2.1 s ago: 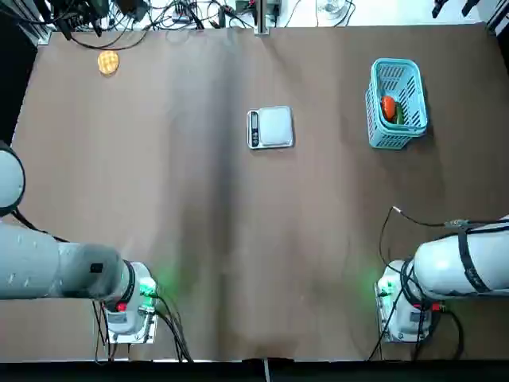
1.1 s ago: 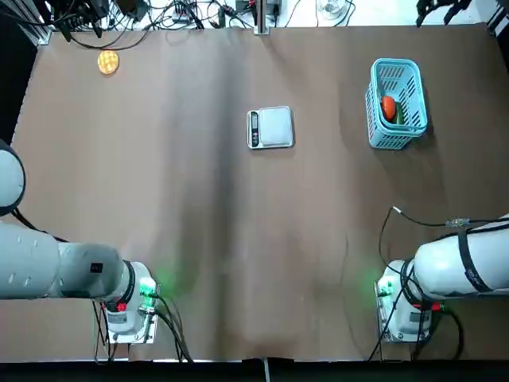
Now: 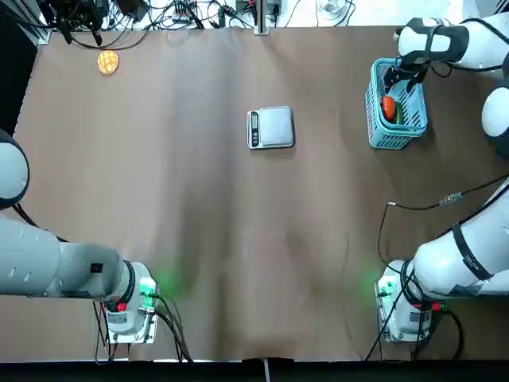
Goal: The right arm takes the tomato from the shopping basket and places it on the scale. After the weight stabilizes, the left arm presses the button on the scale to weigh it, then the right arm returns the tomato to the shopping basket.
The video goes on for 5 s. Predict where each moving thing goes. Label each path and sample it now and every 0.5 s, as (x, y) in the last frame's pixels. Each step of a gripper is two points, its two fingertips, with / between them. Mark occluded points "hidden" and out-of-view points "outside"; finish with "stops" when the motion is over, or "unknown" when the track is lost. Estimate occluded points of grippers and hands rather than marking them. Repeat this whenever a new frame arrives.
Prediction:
red tomato: (388, 107) (388, 108) (389, 108) (389, 108) (390, 108) (393, 91) (389, 66) (345, 74) (301, 96) (281, 112) (280, 114)
left gripper: (70, 44)/(100, 45) (80, 52)/(108, 54) (87, 58)/(114, 60) (89, 57)/(115, 62) (96, 58)/(117, 68) (108, 52)/(122, 65) (127, 59)/(131, 60) (138, 63)/(141, 62) (152, 69)/(156, 69) (172, 76)/(176, 76) (192, 83)/(195, 83)
right gripper: (386, 93)/(408, 92) (384, 98)/(404, 98) (382, 103)/(401, 105) (382, 105)/(399, 107) (383, 105)/(398, 107) (386, 88)/(403, 88) (380, 63)/(399, 60) (338, 69)/(355, 68) (296, 89)/(311, 92) (277, 106)/(290, 110) (276, 108)/(290, 113)

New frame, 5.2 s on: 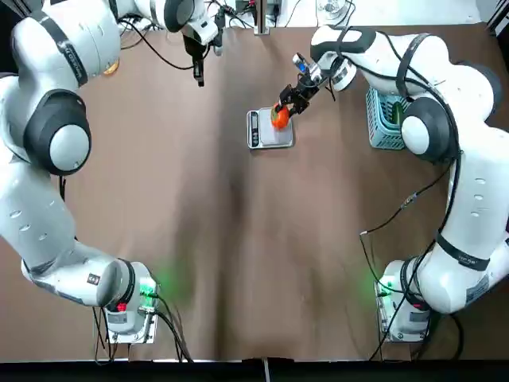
left gripper: (200, 86)/(203, 86) (218, 93)/(221, 93) (232, 114)/(235, 114) (246, 135)/(249, 135) (253, 146)/(257, 146) stops
right gripper: (276, 109)/(289, 115) (283, 101)/(296, 107) (303, 77)/(318, 80) (324, 53)/(340, 52) (358, 22)/(377, 17) (394, 16)/(416, 10) (410, 25)/(434, 20) (420, 25)/(446, 21) (429, 20)/(457, 17) (438, 16)/(468, 13) (437, 14)/(468, 10)

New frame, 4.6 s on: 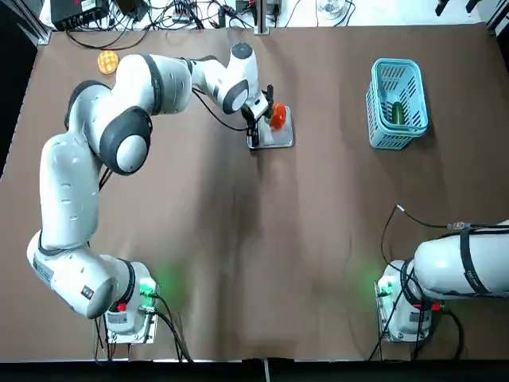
left gripper: (254, 146)/(258, 146) (254, 146)/(258, 146) (254, 146)/(258, 146) (254, 146)/(258, 146) (254, 146)/(257, 146) (236, 121)/(240, 121) (219, 96)/(222, 96) (195, 73)/(198, 73) (162, 59)/(166, 58) (150, 58)/(154, 57) (133, 41)/(137, 42)
right gripper: (437, 15)/(468, 12) (438, 14)/(469, 10) (438, 14)/(469, 11) (439, 14)/(470, 11) (439, 14)/(470, 11) (422, 17)/(451, 13) (404, 20)/(432, 16) (379, 29)/(405, 25) (322, 63)/(343, 58) (289, 88)/(311, 86) (275, 102)/(295, 100)

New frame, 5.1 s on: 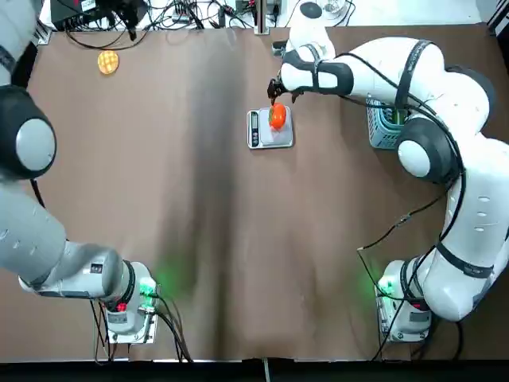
red tomato: (277, 116) (277, 116) (279, 114) (304, 103) (346, 87) (388, 72) (398, 81) (393, 101) (392, 106) (393, 107) (389, 110)
left gripper: (130, 39)/(134, 40) (108, 37)/(121, 33) (90, 36)/(116, 30) (84, 38)/(115, 33) (84, 41)/(116, 37) (84, 44)/(116, 41) (81, 42)/(113, 39) (76, 39)/(109, 35) (69, 38)/(101, 35) (80, 35)/(111, 31) (79, 36)/(110, 33)
right gripper: (273, 103)/(293, 102) (270, 111)/(289, 110) (270, 111)/(288, 110) (296, 101)/(314, 99) (338, 85)/(357, 83) (380, 70)/(399, 67) (390, 78)/(409, 76) (385, 97)/(403, 96) (384, 102)/(403, 100) stops

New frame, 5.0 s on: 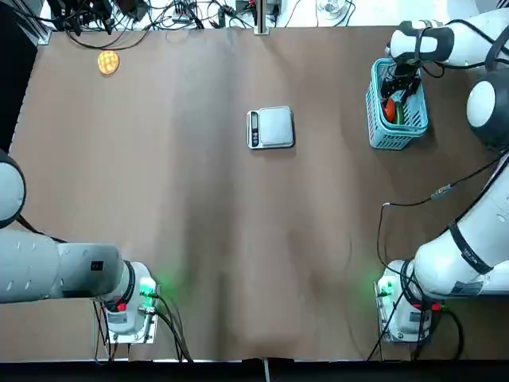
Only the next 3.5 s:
right gripper: (383, 104)/(402, 103) (386, 97)/(406, 95) (407, 49)/(433, 45) (421, 42)/(449, 36) (426, 21)/(457, 17) (427, 22)/(457, 20) (423, 18)/(453, 17) (422, 11)/(452, 8)

